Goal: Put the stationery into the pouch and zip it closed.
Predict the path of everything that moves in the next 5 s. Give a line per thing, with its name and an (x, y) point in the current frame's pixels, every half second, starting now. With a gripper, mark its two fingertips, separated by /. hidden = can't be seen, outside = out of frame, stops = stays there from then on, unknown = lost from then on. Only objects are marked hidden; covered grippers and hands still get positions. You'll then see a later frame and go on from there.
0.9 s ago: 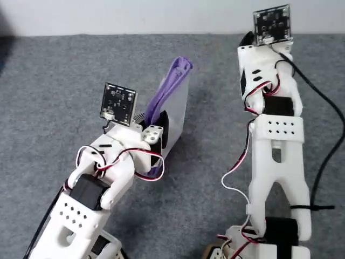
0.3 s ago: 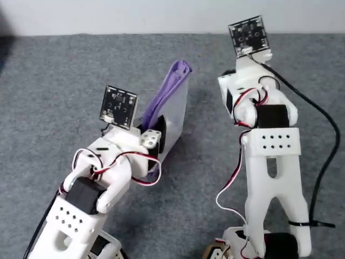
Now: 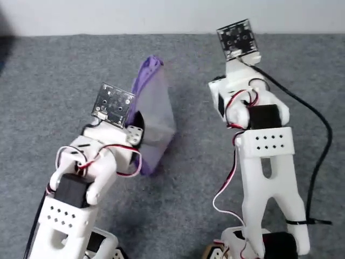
translucent pouch with purple trim: (151, 117) (146, 112) (141, 113) (134, 116) (134, 117) (134, 118) (134, 118) (134, 122) (137, 142) (161, 175) (161, 175)
left gripper: (132, 109)/(139, 111) (137, 107)/(144, 110) (135, 110)/(142, 114) (128, 117)/(135, 121) (126, 118)/(133, 122) (127, 118)/(134, 122) (126, 118)/(133, 122) (126, 117)/(138, 123) (124, 113)/(161, 130) (119, 106)/(163, 122) (87, 102)/(95, 104)
right gripper: (224, 77)/(229, 76) (209, 80)/(215, 79) (190, 87)/(199, 85) (166, 97)/(180, 91) (171, 96)/(182, 92) (184, 92)/(188, 90) (201, 84)/(204, 83) (215, 80)/(218, 79) (217, 95)/(221, 94) (221, 115)/(234, 114) (230, 128)/(236, 127)

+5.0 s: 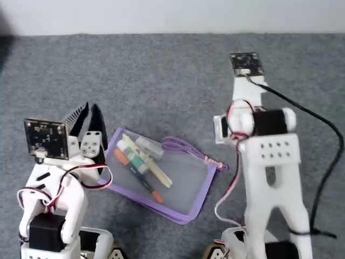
left gripper: (87, 102)/(95, 104) (91, 121)/(94, 121) (94, 140)/(98, 140) (105, 155)/(108, 156) (109, 167)/(112, 168) (108, 172)/(111, 172) stops
right gripper: (230, 128)/(236, 127) (238, 147)/(242, 147) (225, 161)/(229, 161) (222, 172)/(226, 171) (226, 182)/(230, 181) (230, 188)/(234, 188) (241, 189)/(245, 190) (237, 189)/(241, 190) stops

